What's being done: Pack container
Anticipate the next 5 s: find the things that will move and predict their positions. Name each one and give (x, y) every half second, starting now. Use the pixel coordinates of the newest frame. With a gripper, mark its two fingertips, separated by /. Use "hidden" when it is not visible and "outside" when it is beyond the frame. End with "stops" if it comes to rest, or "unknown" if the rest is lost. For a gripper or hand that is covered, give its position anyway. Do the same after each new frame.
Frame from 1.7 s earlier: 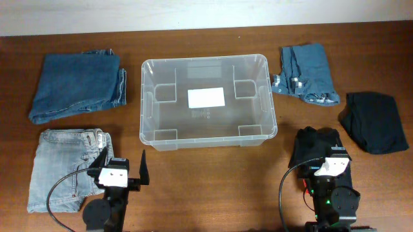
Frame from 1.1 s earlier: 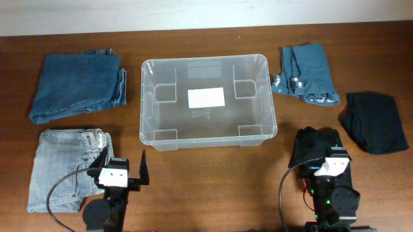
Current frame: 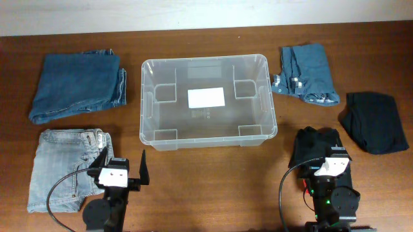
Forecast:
robot's right gripper: (297, 139)/(332, 140) (287, 140)/(319, 138) (298, 136)/(334, 135) (314, 112)/(355, 116) (320, 49)/(359, 51) (339, 59)/(367, 65) (328, 69)/(350, 74) (325, 75)/(347, 78) (319, 81)/(339, 86) (313, 80)/(332, 83) (311, 80)/(330, 84)

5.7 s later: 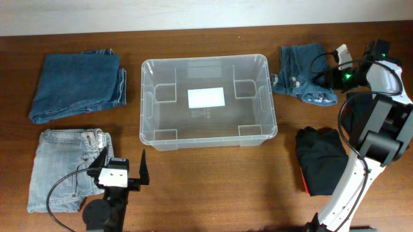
small folded blue garment: (305, 75) (304, 72) (304, 70) (316, 49) (269, 40) (194, 75) (168, 88) (166, 102) (170, 109) (183, 113) (186, 114)
robot's right gripper: (317, 83)/(328, 84) (323, 86)/(323, 86) (316, 67)/(316, 67) (328, 34)/(328, 34) (272, 21)/(272, 21) (181, 61)/(181, 61) (159, 72)/(159, 72) (158, 85)/(158, 85) (166, 96)/(167, 96) (182, 102)/(204, 96) (204, 97)/(205, 97)

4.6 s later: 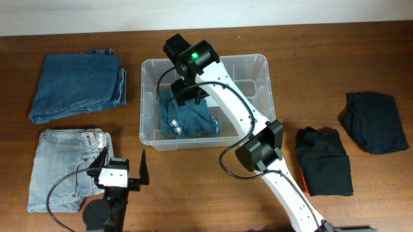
robot's right gripper: (185, 101)/(208, 93) (205, 100)/(205, 100) (197, 120)/(197, 120) (190, 122)/(190, 122) (183, 110)/(183, 110) (174, 124)/(175, 124) (203, 68)/(219, 64) (314, 68)/(356, 76) (373, 113)/(399, 139) (383, 122)/(383, 123) (372, 129)/(373, 129)

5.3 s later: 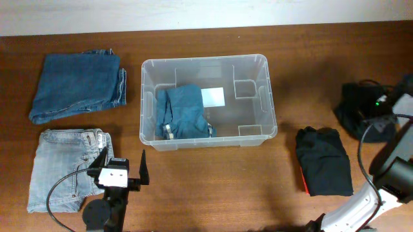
plain folded black garment: (367, 113) (333, 94) (333, 94) (333, 94) (333, 94) (333, 94) (332, 94) (331, 93) (329, 92) (323, 73) (280, 55)
robot's right gripper: (360, 116)/(360, 116) (327, 96)/(328, 97) (373, 73)/(400, 87) (352, 91)/(373, 98) (348, 97)/(368, 104) (346, 99)/(366, 107) (334, 97)/(355, 101) (338, 98)/(352, 101) (345, 99)/(345, 99) (344, 58)/(344, 58) (283, 36)/(284, 36)

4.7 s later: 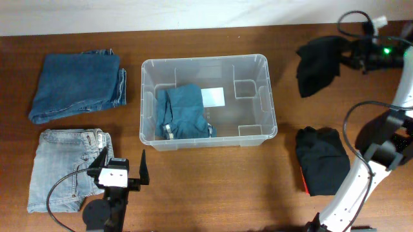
plain folded black garment: (321, 64) (254, 50) (213, 81) (214, 106) (223, 108) (232, 110) stops
robot's right gripper: (326, 51)/(326, 51) (256, 42)/(256, 42) (212, 68)/(212, 68) (212, 93)/(212, 93) (224, 102)/(238, 102) (235, 100)/(251, 99) (237, 115)/(237, 115) (226, 107)/(226, 107) (221, 111)/(221, 111) (237, 87)/(244, 86) (297, 89)/(338, 98)

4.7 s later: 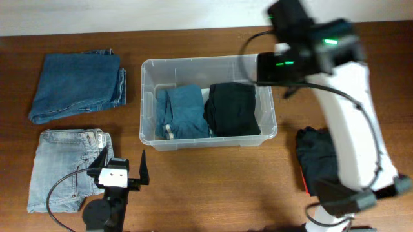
black garment with red trim: (324, 162) (324, 162) (324, 162) (324, 162) (322, 155) (320, 143) (317, 132) (316, 130) (316, 130) (315, 128) (312, 125)
robot's right gripper: (260, 75)/(294, 76) (314, 124)/(353, 139) (306, 154)/(319, 162) (322, 164)/(322, 164) (313, 152)/(314, 153) (313, 118)/(313, 118) (340, 94)/(362, 105) (325, 120)/(350, 127) (318, 131)/(341, 138) (317, 132)/(338, 138) (320, 134)/(334, 137)

